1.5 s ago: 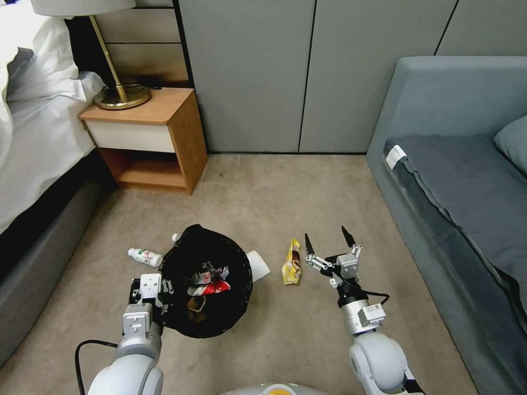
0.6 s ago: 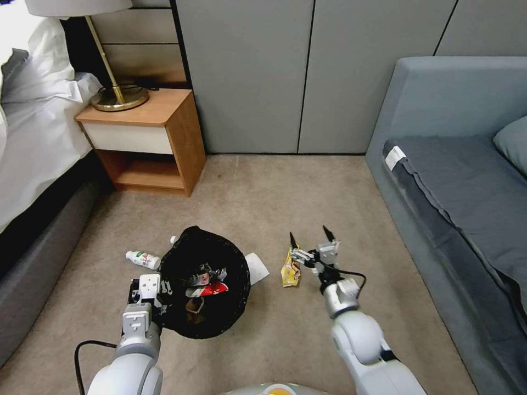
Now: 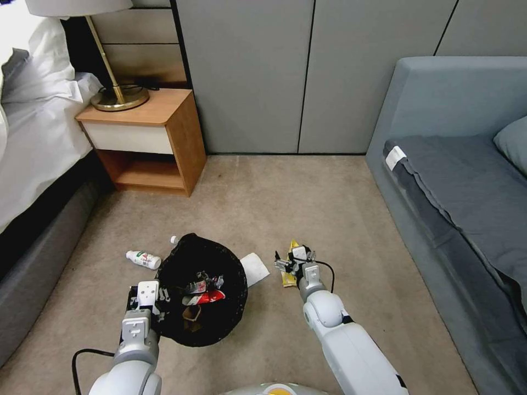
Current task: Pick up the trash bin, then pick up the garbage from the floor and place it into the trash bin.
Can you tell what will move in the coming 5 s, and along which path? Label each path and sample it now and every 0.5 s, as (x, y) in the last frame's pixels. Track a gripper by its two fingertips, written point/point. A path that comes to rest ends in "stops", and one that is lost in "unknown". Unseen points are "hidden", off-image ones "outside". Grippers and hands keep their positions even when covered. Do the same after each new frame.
yellow snack wrapper: (291, 263) (294, 264) (296, 265) (297, 267) (288, 253) (256, 234) (219, 270) (211, 279) (202, 287) (194, 300) (191, 304)
robot's right gripper: (303, 247)/(277, 253) (307, 258)/(282, 263) (301, 265)/(285, 268) (297, 267)/(292, 268) (293, 262)/(292, 262) (237, 225)/(237, 225) (198, 274)/(198, 274) (210, 268)/(202, 277) (221, 258)/(196, 288) (233, 224)/(200, 255) (307, 216)/(272, 227)

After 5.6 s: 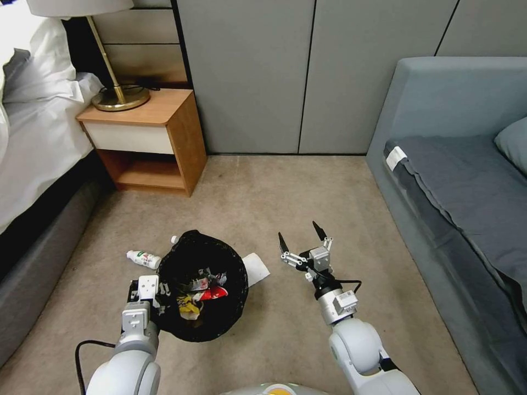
white paper tissue: (245, 271) (261, 275) (296, 281) (318, 283) (318, 283) (318, 283) (318, 283) (318, 283) (319, 282) (307, 261) (275, 235)
clear bottle with green label: (192, 248) (216, 238) (259, 232) (285, 233) stops
small white bottle: (144, 259) (168, 248) (217, 232) (242, 228) stops
robot's right gripper: (313, 223)/(280, 234) (312, 225)/(279, 237) (310, 224)/(278, 237) (310, 227)/(278, 240) (318, 249)/(289, 258) (326, 267)/(300, 275) (332, 275)/(307, 282) (326, 282)/(313, 285) (321, 285)/(321, 285) (316, 259)/(316, 259) (257, 217)/(257, 217)

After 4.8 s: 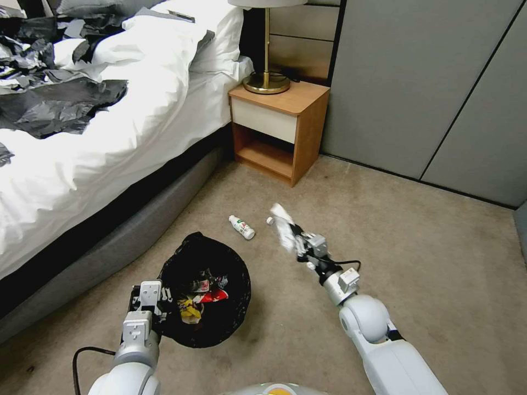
white paper tissue: (287, 229) (258, 245) (230, 262) (212, 288) (215, 289) stops
clear bottle with green label: (285, 233) (285, 233) (285, 233) (285, 233) (285, 233) (285, 233) (285, 233) (285, 233) (285, 239) (285, 257) (287, 273)
small white bottle: (242, 228) (242, 228) (242, 228) (242, 228) (242, 228) (242, 228) (242, 228) (242, 228) (241, 234) (238, 251) (237, 267)
robot's right gripper: (288, 222)/(287, 222) (221, 241)/(221, 242) (212, 265)/(212, 265) (218, 265)/(206, 279) (228, 263)/(202, 295) (239, 236)/(208, 268) (309, 209)/(271, 226) (342, 225)/(306, 233) (343, 226)/(307, 234) (342, 228)/(306, 236) (337, 226)/(302, 236)

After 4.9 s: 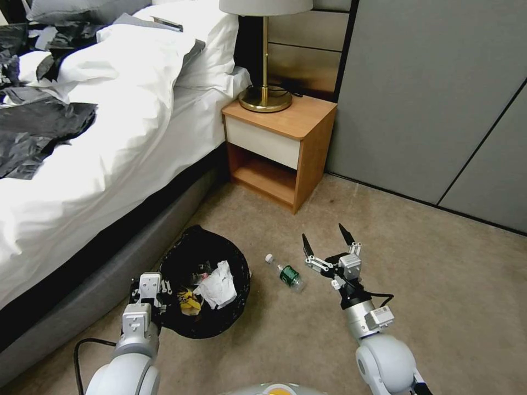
clear bottle with green label: (287, 273) (287, 273) (287, 273) (287, 273) (287, 273) (288, 270) (288, 267) (286, 261) (277, 250) (265, 237) (236, 256)
robot's right gripper: (339, 226)/(303, 236) (331, 223)/(297, 235) (300, 232)/(273, 247) (292, 252)/(271, 270) (306, 268)/(287, 285) (304, 272)/(292, 282) (298, 270)/(292, 275) (298, 264)/(292, 269) (293, 251)/(286, 256) (278, 236)/(270, 242) (245, 259)/(236, 267)

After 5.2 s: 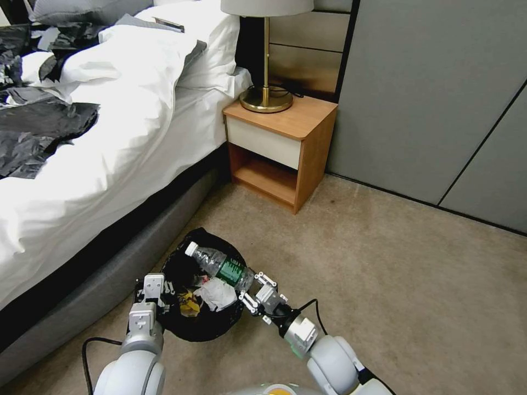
clear bottle with green label: (223, 267) (216, 276) (208, 285) (205, 291) (209, 293) stops
small white bottle: hidden hidden hidden hidden hidden (237, 267) (237, 267) (247, 265) (275, 264) (315, 269) (327, 272)
robot's right gripper: (238, 269)/(230, 278) (236, 267)/(226, 277) (244, 265)/(220, 291) (248, 261)/(221, 290) (263, 236)/(235, 264) (286, 226)/(255, 252) (312, 233)/(278, 251) (325, 231)/(290, 244) (328, 228)/(293, 238) (330, 226)/(295, 236) (334, 226)/(300, 236)

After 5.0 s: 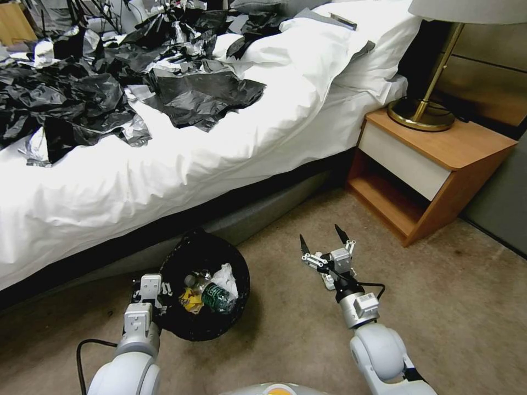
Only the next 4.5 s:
small white bottle: (327, 272) (327, 272) (327, 272) (327, 271) (328, 269) (325, 257) (319, 241) (251, 229) (220, 257) (223, 261)
robot's right gripper: (334, 226)/(300, 236) (348, 230)/(317, 237) (342, 247)/(315, 253) (338, 256)/(313, 263) (333, 265)/(318, 270) (327, 266)/(321, 268) (320, 241)/(316, 242) (253, 224)/(248, 227) (218, 256)/(214, 260) (224, 258)/(215, 267)

